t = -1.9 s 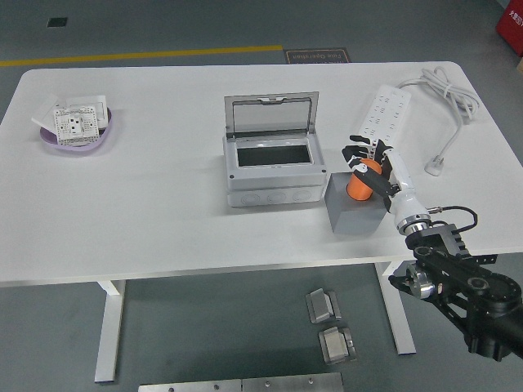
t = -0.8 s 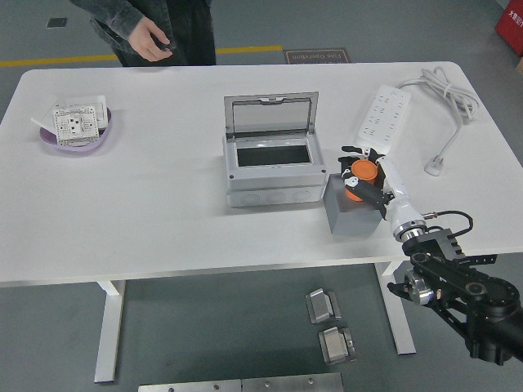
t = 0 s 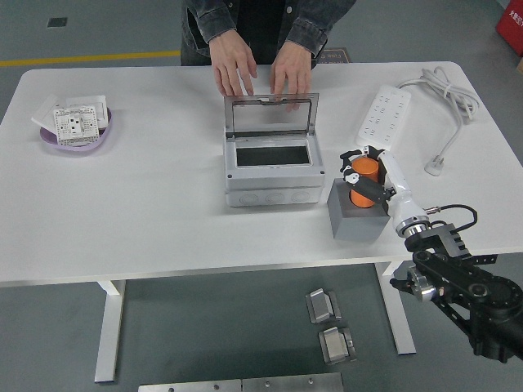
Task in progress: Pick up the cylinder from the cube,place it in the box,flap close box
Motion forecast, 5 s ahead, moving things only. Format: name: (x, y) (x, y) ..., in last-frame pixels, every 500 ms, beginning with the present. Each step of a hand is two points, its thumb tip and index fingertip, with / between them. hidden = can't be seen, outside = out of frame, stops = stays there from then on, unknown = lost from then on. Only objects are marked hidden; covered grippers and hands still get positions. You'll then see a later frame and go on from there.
orange cylinder: (364, 182) (361, 169) (338, 140) (301, 134) (279, 131) (279, 137) (284, 142) (288, 145) (284, 161) (284, 167) (288, 167)
white and black robot hand: (344, 172)/(341, 156) (340, 162)/(335, 145) (311, 143)/(306, 127) (274, 144)/(267, 126) (254, 145)/(245, 122) (255, 152)/(245, 130) (258, 156)/(248, 136) (258, 153)/(244, 122) (268, 166)/(258, 126) (261, 157)/(252, 110) (265, 131)/(257, 81)
human hand on the left: (255, 77)/(251, 95) (249, 96)/(252, 118) (250, 96)/(253, 118) (249, 96)/(252, 116) (249, 96)/(251, 116) (249, 96)/(251, 116) (251, 98)/(251, 118) (251, 98)/(248, 130) stops
human hand on the right: (273, 88)/(277, 99) (274, 95)/(283, 126) (276, 93)/(283, 126) (278, 93)/(283, 125) stops

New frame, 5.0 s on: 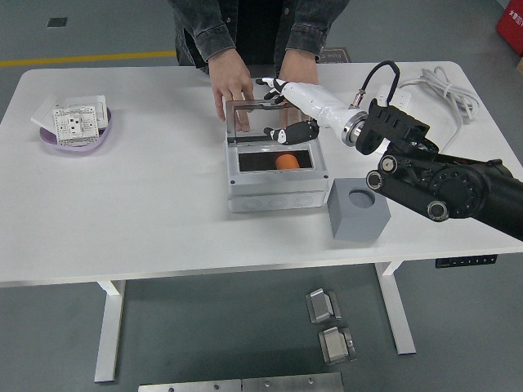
transparent hinged box lid: (273, 119) (273, 119) (273, 123) (274, 132) (275, 144) (275, 152) stops
white and black robot hand: (265, 131)/(257, 81) (273, 118)/(274, 71) (272, 128)/(269, 87) (263, 151)/(255, 110) (268, 164)/(260, 123) (285, 155)/(283, 111) (342, 130)/(345, 94) (414, 136)/(404, 104) (451, 141)/(427, 108) (453, 137)/(423, 105) (464, 132)/(449, 104)
human hand on the left: (251, 100)/(247, 130) (251, 100)/(247, 130) (251, 104)/(247, 130) (250, 108)/(246, 126) (197, 59)/(195, 74) (94, 43)/(84, 47) outside outside outside outside outside
human hand on the right: (280, 96)/(284, 127) (280, 96)/(284, 128) (280, 96)/(284, 128) (278, 96)/(284, 119) (265, 99)/(277, 109) outside outside outside outside outside outside

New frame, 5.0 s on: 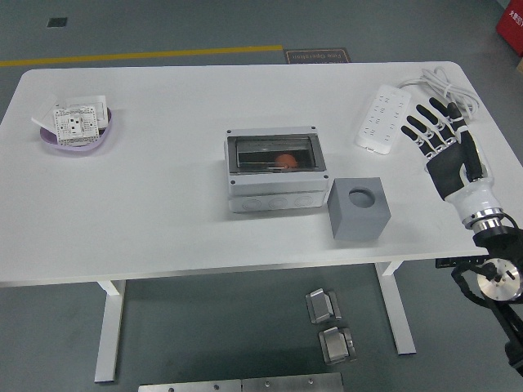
white and black robot hand: (464, 132)/(449, 104) (472, 130)/(458, 101) (489, 126)/(476, 95) (489, 127)/(477, 97) (492, 126)/(480, 97) (491, 128)/(479, 100) (486, 128)/(474, 101) (481, 127)/(470, 99) (480, 124)/(469, 96) (491, 122)/(481, 93) (500, 122)/(492, 93)

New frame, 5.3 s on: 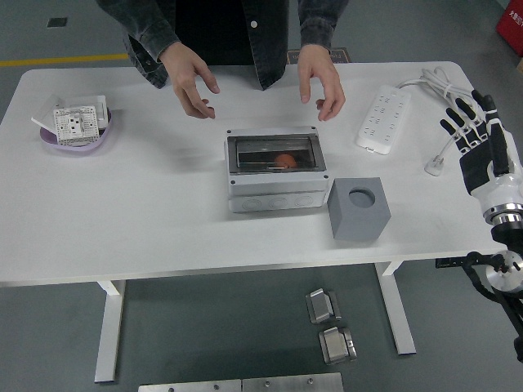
orange cylinder: (285, 167) (285, 167) (286, 165) (281, 165) (310, 169) (365, 175) (367, 186) stops
transparent hinged box lid: (275, 154) (275, 151) (273, 125) (273, 118) stops
white and black robot hand: (495, 124)/(487, 96) (483, 129)/(475, 100) (482, 130)/(474, 101) (482, 130)/(474, 101) (482, 130)/(474, 101) (482, 130)/(474, 101) (476, 131)/(467, 102) (430, 142)/(432, 101) (415, 148)/(428, 102) (395, 137)/(417, 99) (372, 137)/(396, 109)
human hand on the left: (217, 91)/(212, 116) (237, 141)/(226, 158) (233, 134)/(228, 142) (231, 133)/(225, 143) (231, 133)/(224, 143) (231, 132)/(224, 143) (168, 61)/(159, 73) (121, 45)/(115, 54) outside outside outside
human hand on the right: (305, 101)/(321, 118) (315, 145)/(325, 157) (319, 131)/(316, 138) (290, 143)/(276, 156) (302, 155)/(296, 169) (356, 163)/(371, 169) (362, 129)/(382, 122) outside outside outside outside

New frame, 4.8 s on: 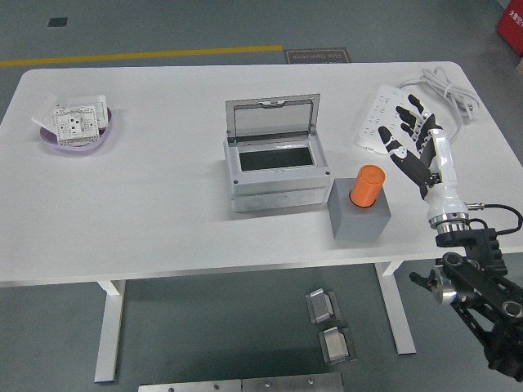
orange cylinder: (367, 186) (367, 186) (367, 186) (367, 186) (367, 186) (365, 178) (362, 160) (347, 140) (303, 136) (297, 150) (296, 145)
white and black robot hand: (381, 127)/(409, 96) (359, 151)/(375, 128) (349, 164)/(361, 146) (347, 175)/(355, 153) (352, 180)/(353, 155) (351, 173)/(348, 153) (344, 160)/(339, 142) (324, 146)/(318, 130) (277, 140)/(270, 121) (272, 158)/(265, 135) (271, 156)/(261, 132)
human hand on the left: outside outside outside outside (108, 30)/(105, 39) (174, 51)/(173, 63) (229, 85)/(223, 99) (254, 99)/(258, 121) (253, 100)/(249, 132) stops
human hand on the right: outside outside outside outside outside outside (273, 94)/(275, 115) (275, 96)/(283, 126) stops

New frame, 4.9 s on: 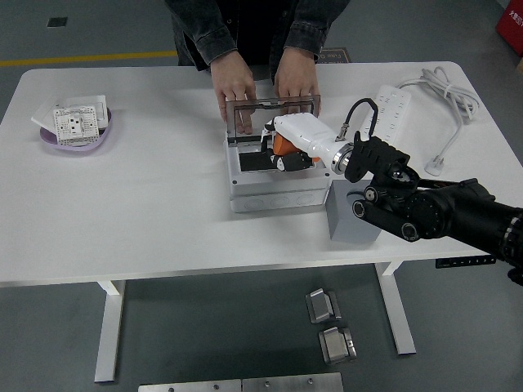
orange cylinder: (297, 147) (292, 139) (292, 139) (282, 158) (285, 159) (285, 159) (273, 164) (262, 168) stops
transparent hinged box lid: (272, 118) (272, 118) (272, 118) (272, 118) (272, 118) (272, 118) (272, 118) (272, 118) (272, 119) (273, 122) (274, 129)
white and black robot hand: (272, 158)/(263, 133) (268, 150)/(250, 129) (267, 150)/(247, 123) (263, 146)/(247, 120) (266, 159)/(252, 122) (258, 129)/(246, 84) (256, 111)/(250, 64) (259, 105)/(261, 61) (263, 117)/(270, 77) (259, 136)/(261, 93) (253, 156)/(252, 110)
human hand on the right: (276, 95)/(284, 125) (276, 95)/(284, 125) (276, 95)/(284, 125) (276, 95)/(284, 125) (276, 95)/(284, 125) (303, 126)/(301, 149) (297, 110)/(296, 131) (282, 92)/(288, 117) (277, 96)/(285, 127) (278, 96)/(286, 127) (278, 95)/(285, 117)

